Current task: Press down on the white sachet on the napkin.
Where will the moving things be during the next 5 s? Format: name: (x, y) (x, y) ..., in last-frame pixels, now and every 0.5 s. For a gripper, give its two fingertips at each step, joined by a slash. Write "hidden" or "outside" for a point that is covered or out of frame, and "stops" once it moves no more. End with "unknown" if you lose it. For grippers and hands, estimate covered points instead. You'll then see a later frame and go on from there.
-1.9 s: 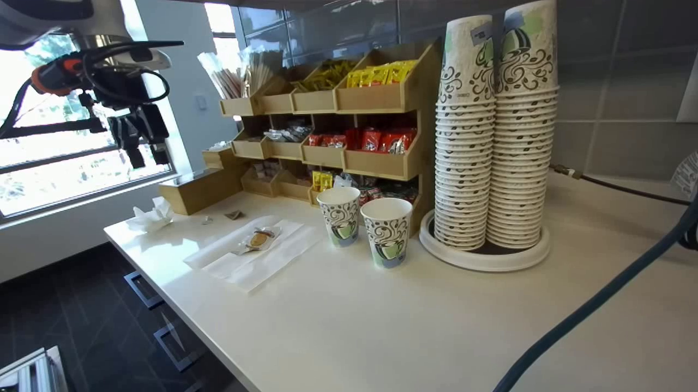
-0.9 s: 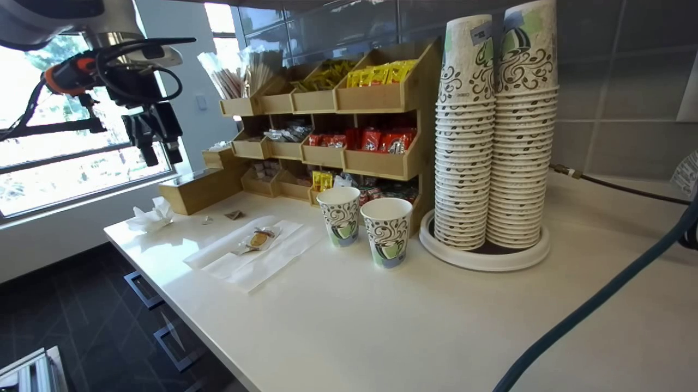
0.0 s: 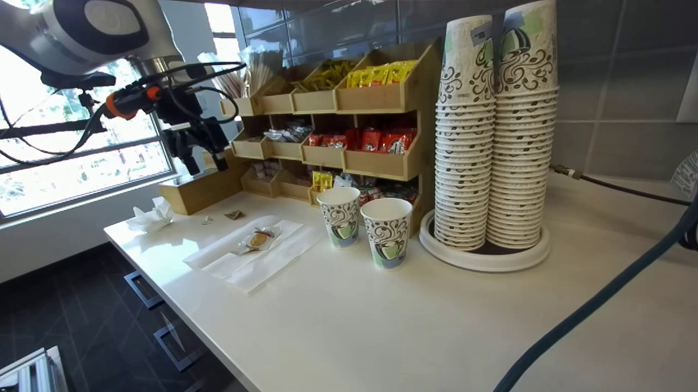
gripper: (224, 170)/(198, 174) (229, 176)/(203, 179) (251, 186)/(223, 187) (259, 202)/(230, 203) (252, 218)/(238, 218) (248, 224)/(248, 224) (252, 230)/(251, 230) (257, 233)/(257, 233) (260, 236)/(259, 236) stops

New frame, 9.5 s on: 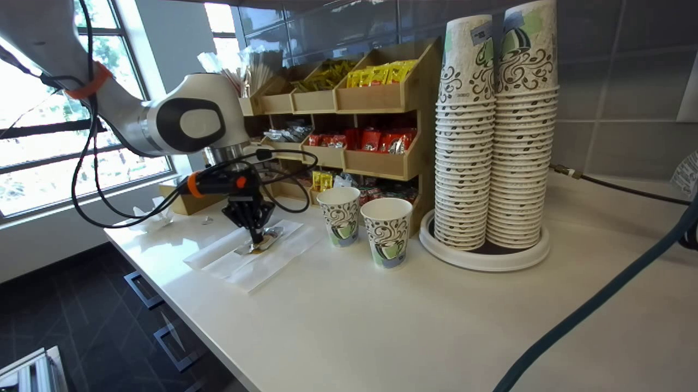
gripper: (259, 242)/(259, 242) (260, 241)/(260, 241) (260, 241)/(260, 241) (261, 240)/(260, 240) (262, 235)/(262, 235) (264, 232)/(264, 232) (267, 236)/(267, 236) (266, 241)/(266, 241) (266, 241)/(266, 241) (269, 233)/(269, 233) (270, 223)/(264, 223)

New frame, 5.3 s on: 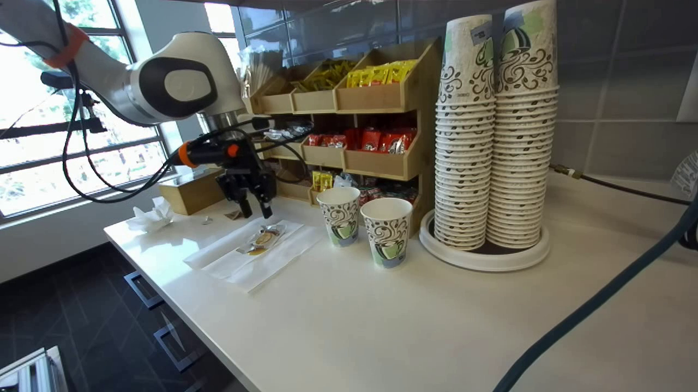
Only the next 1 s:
gripper: (268, 217)/(251, 217) (264, 208)/(232, 208) (259, 204)/(227, 205)

